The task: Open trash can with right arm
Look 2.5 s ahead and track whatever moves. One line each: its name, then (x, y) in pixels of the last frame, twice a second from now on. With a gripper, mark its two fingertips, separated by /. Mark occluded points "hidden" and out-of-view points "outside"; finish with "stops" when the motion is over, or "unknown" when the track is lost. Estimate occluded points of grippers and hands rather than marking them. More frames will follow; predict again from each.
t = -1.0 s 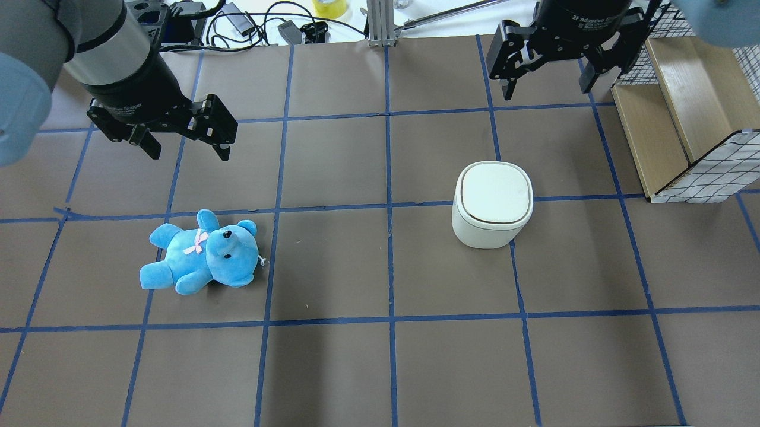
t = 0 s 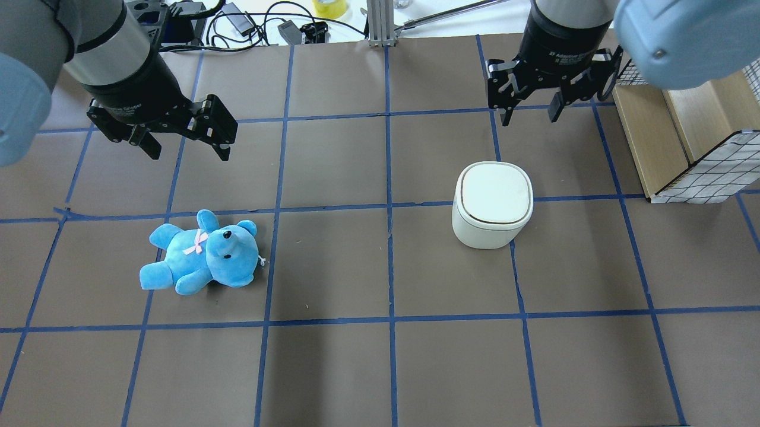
robot's right gripper: (501, 120)/(558, 116) (508, 169)/(510, 169) (501, 192)/(501, 192) (499, 202)/(500, 202) (500, 178)/(507, 178) (495, 124)/(550, 119)

